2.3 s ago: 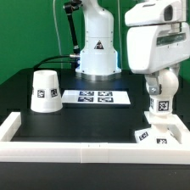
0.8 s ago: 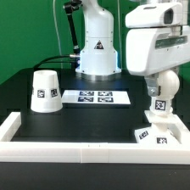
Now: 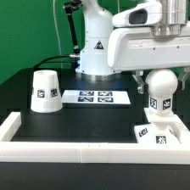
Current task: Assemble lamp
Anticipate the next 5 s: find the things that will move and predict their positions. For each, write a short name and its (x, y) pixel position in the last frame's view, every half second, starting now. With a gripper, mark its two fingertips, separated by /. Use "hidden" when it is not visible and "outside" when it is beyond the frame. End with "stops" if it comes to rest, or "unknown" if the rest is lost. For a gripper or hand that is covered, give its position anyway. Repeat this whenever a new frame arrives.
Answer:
white lamp bulb: (161, 90) (161, 90) (162, 91) (164, 92) (164, 93) (164, 93) (165, 93) (164, 93) stops
white lamp base: (159, 132) (160, 133) (161, 136) stops
gripper: (147, 93)/(175, 90) (144, 92)/(175, 91) (148, 92)/(176, 93) (156, 91)/(176, 95) (156, 91)/(181, 95) (154, 92)/(188, 92) (150, 95)/(187, 91) (154, 95)/(183, 89) (158, 96)/(176, 89) (164, 98)/(163, 92) (169, 99)/(157, 93)

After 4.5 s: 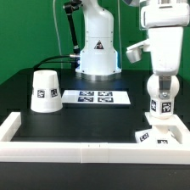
white lamp bulb: (163, 93) (163, 93) (163, 94) (164, 94) (164, 93) (161, 92) (158, 92) (160, 93) (162, 94) (163, 95) (164, 95)
gripper: (164, 98)/(163, 92) (169, 99)/(157, 93) (165, 99)/(159, 94) (157, 98)/(167, 94) (152, 97)/(173, 94) (145, 96)/(174, 94) (142, 95)/(173, 94) (149, 94)/(175, 96) (154, 94)/(173, 97) (158, 94)/(173, 98) (151, 95)/(181, 95)

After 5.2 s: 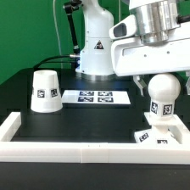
gripper: (150, 96)/(184, 95) (150, 96)/(187, 93) (149, 99)/(182, 93) (156, 99)/(176, 92) (162, 99)/(170, 92) (168, 99)/(156, 93) (170, 101)/(156, 95) (168, 101)/(156, 95) (161, 100)/(163, 95) (154, 99)/(170, 96) (150, 99)/(173, 97)

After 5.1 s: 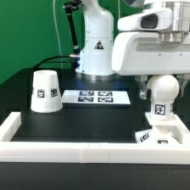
white lamp base: (161, 136) (161, 136) (161, 136) (161, 136) (156, 134) stops
gripper: (149, 99)/(174, 97) (146, 98)/(176, 98) (146, 97)/(177, 98) (152, 96)/(177, 99) (154, 95)/(171, 100) (156, 93)/(174, 100) (161, 77)/(185, 80) (147, 53)/(174, 50) (142, 55)/(167, 53) (126, 58)/(155, 58) (95, 63)/(123, 63)

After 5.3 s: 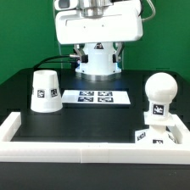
white lamp shade: (46, 92) (46, 92) (46, 92) (46, 92) (46, 92) (46, 92) (46, 92) (49, 91) (53, 91) (60, 87) (80, 72)
gripper: (86, 63)/(113, 62) (85, 63)/(113, 63) (63, 63)/(89, 63) (50, 65)/(76, 64) (45, 71)/(70, 70) (44, 77)/(70, 77) (46, 78)/(71, 78) (54, 79)/(66, 79) (59, 79)/(61, 79) (69, 74)/(70, 74) (94, 55)/(96, 55)

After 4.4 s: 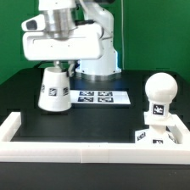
white lamp base: (157, 135) (157, 135) (157, 135) (157, 135) (157, 135) (157, 135) (157, 134) (155, 133) (152, 131) (145, 130) (145, 130)
white lamp shade: (56, 90) (76, 76) (91, 63) (95, 63) (118, 58) (141, 53) (155, 57) (156, 76) (155, 91) (148, 96) (148, 96)
gripper: (63, 77)/(65, 77) (88, 60)/(89, 60) (102, 45)/(104, 45) (105, 43)/(107, 43) (133, 29)/(135, 29) (162, 17)/(165, 16) (173, 32)/(176, 31) (175, 58)/(178, 58) (172, 72)/(175, 72) (161, 70)/(177, 70) (147, 60)/(184, 59)

